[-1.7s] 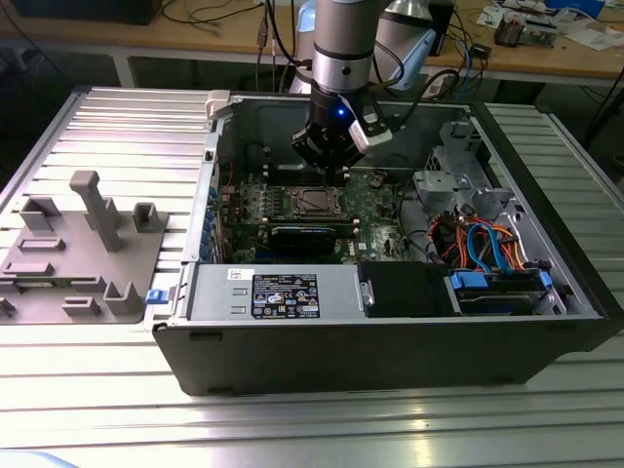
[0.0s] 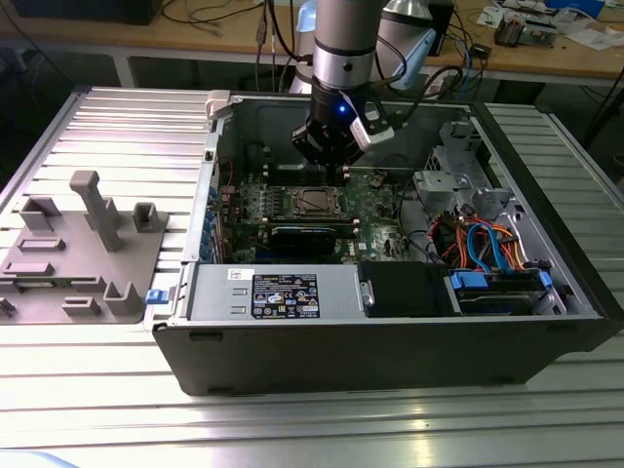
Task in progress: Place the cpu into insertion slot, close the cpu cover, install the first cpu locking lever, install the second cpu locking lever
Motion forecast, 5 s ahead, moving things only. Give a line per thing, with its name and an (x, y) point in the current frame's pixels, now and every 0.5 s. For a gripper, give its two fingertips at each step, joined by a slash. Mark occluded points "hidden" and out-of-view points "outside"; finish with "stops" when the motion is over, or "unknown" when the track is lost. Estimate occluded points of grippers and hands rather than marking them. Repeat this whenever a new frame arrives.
gripper: (329, 180)/(328, 180) (329, 183)/(329, 183) (329, 185)/(329, 185) (330, 189)/(329, 189) (329, 189)/(329, 189) (330, 193)/(329, 193) (329, 195)/(328, 195) (325, 196)/(324, 196) (325, 200)/(324, 200) (319, 201)/(319, 201) (319, 204)/(318, 204)

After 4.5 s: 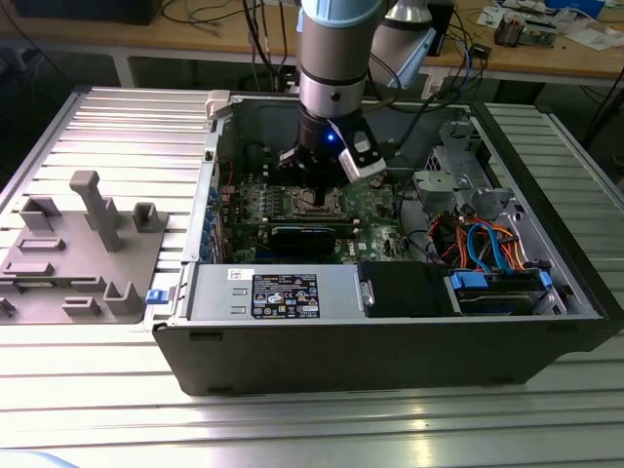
gripper: (319, 201)/(319, 201) (319, 204)/(318, 204) (319, 204)/(319, 204) (319, 204)/(319, 204) (315, 204)/(315, 204) (307, 205)/(306, 205) (305, 207)/(305, 207) (304, 209)/(304, 209) (303, 209)/(302, 209) stops

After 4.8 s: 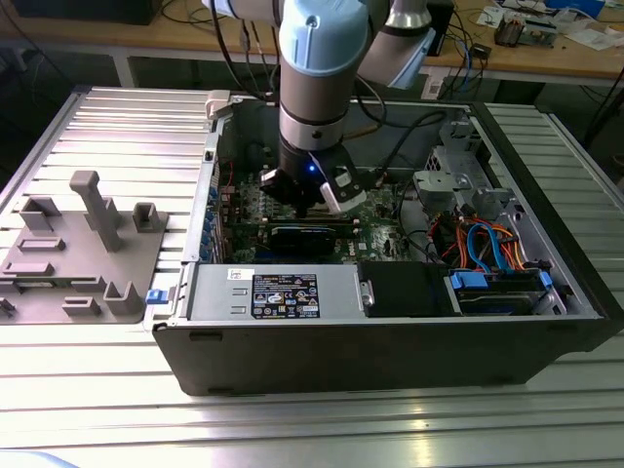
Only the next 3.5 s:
gripper: (302, 213)/(301, 213) (298, 212)/(298, 212) (295, 213)/(295, 213) (294, 216)/(294, 216) (291, 216)/(291, 216) stops

